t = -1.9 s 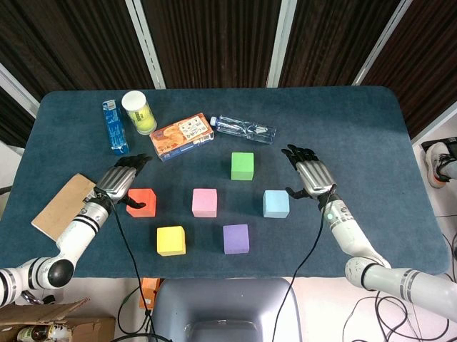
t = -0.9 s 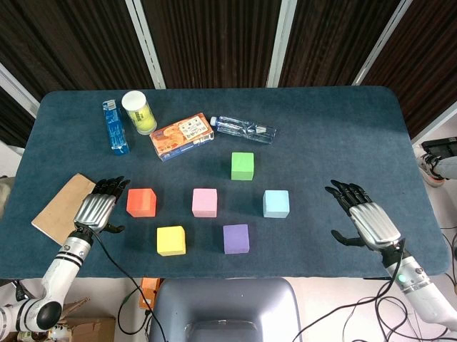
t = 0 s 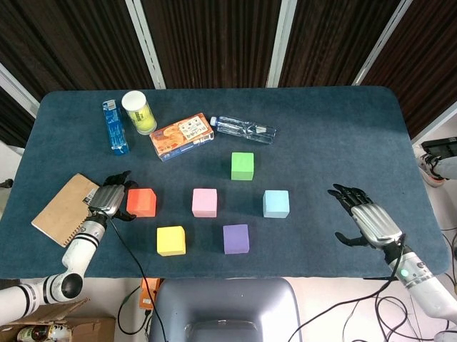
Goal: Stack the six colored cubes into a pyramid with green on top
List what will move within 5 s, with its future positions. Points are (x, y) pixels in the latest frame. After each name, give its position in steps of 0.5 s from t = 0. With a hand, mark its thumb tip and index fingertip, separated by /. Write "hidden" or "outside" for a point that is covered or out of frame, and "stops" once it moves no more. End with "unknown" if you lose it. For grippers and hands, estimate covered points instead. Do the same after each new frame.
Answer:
orange cube: (141, 202) (142, 202) (160, 202) (177, 200) (184, 199) stops
left robot hand: (136, 216)/(137, 185) (139, 213)/(140, 185) (158, 213)/(158, 184) (175, 211)/(176, 183) (183, 210)/(183, 183) (184, 211)/(184, 183) (183, 213)/(185, 181) (159, 218)/(165, 177) (100, 230)/(104, 179) (60, 238)/(56, 185) (50, 241)/(43, 188)
right robot hand: (336, 233)/(328, 191) (337, 234)/(329, 192) (336, 232)/(329, 189) (339, 230)/(331, 188) (341, 230)/(334, 188) (342, 231)/(335, 189) (342, 231)/(336, 189) (335, 226)/(329, 185) (298, 211)/(293, 171) (239, 207)/(236, 170) (213, 212)/(210, 178)

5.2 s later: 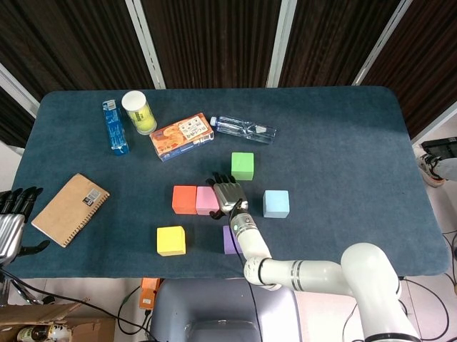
right robot hand: (210, 213)/(206, 181) (210, 211)/(207, 184) (208, 211)/(206, 184) (209, 210)/(206, 183) (207, 212)/(205, 185) (206, 209)/(204, 182) (204, 210)/(204, 183) (203, 211)/(203, 179) (222, 207)/(222, 170) (257, 204)/(255, 164) (286, 218)/(286, 181)

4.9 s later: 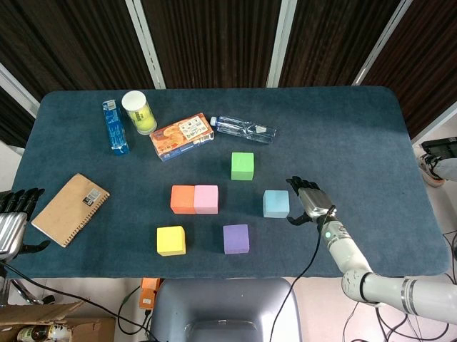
light blue cube: (276, 204) (276, 204) (274, 202) (265, 197) (247, 195) (241, 196) (235, 198) (231, 199) (228, 199) stops
right robot hand: (287, 217)/(286, 180) (284, 219)/(283, 184) (281, 214)/(281, 186) (271, 208)/(272, 182) (254, 206)/(254, 180) (248, 207)/(248, 180) (242, 208)/(243, 183) (238, 209)/(238, 184) (233, 209)/(235, 183) stops

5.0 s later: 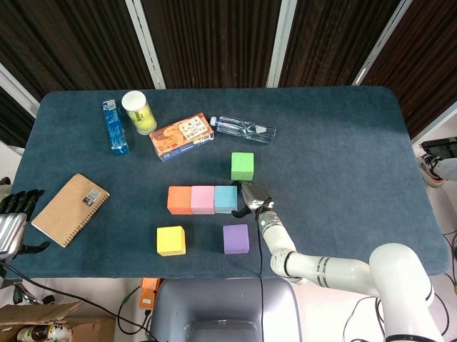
left robot hand: (50, 243)/(44, 190) (51, 242)/(45, 190) (51, 241)/(45, 189) (51, 240)/(44, 188) (49, 240)/(43, 188) (50, 241)/(44, 188) (51, 241)/(45, 189) (89, 262)/(91, 209) (133, 267)/(139, 217) (161, 259)/(161, 217) (170, 256)/(167, 219)
right robot hand: (232, 212)/(232, 184) (242, 213)/(240, 177) (253, 212)/(249, 178) (253, 215)/(248, 189) (245, 221)/(239, 197) (241, 223)/(234, 198) (247, 225)/(239, 199) (287, 208)/(281, 173) (323, 203)/(319, 165) (331, 204)/(327, 166) (331, 205)/(328, 167)

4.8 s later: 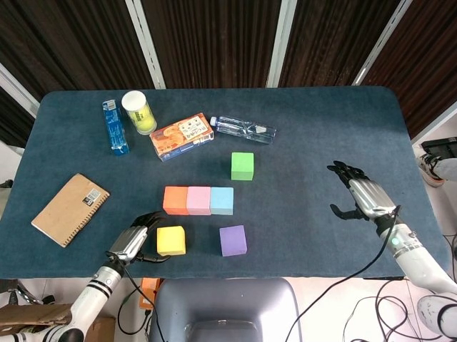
yellow cube: (171, 241) (171, 241) (171, 242) (157, 226) (158, 205) (172, 195) (181, 189) (183, 189) (185, 192) stops
left robot hand: (170, 256)/(166, 218) (171, 256)/(168, 221) (170, 256)/(169, 225) (157, 241)/(154, 209) (157, 219)/(158, 189) (170, 207)/(173, 178) (179, 201)/(181, 172) (181, 201)/(183, 172) (183, 204)/(185, 176) stops
right robot hand: (331, 205)/(327, 167) (333, 206)/(328, 168) (334, 206)/(331, 168) (336, 206)/(333, 169) (331, 201)/(328, 163) (329, 195)/(326, 157) (330, 192)/(328, 155) (332, 193)/(330, 156) stops

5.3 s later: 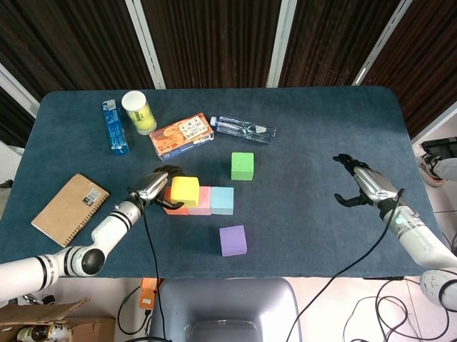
purple cube: (233, 241) (233, 241) (233, 241) (233, 241) (233, 241) (233, 241) (233, 241) (233, 241) (233, 239) (257, 227) (259, 194)
left robot hand: (184, 203)/(186, 176) (182, 204)/(188, 175) (176, 209)/(182, 167) (113, 229)/(119, 181) (62, 248)/(63, 198) (56, 251)/(56, 201) (55, 253)/(55, 202) (53, 254)/(53, 204) (51, 256)/(51, 205) (49, 255)/(48, 204) (47, 254)/(44, 204)
right robot hand: (335, 194)/(333, 157) (336, 194)/(333, 158) (338, 195)/(336, 159) (325, 218)/(319, 180) (293, 241)/(282, 204) (265, 251)/(255, 214) (251, 254)/(242, 219) (241, 252)/(233, 220) (239, 252)/(233, 224) (263, 242)/(258, 212) (263, 208)/(264, 178)

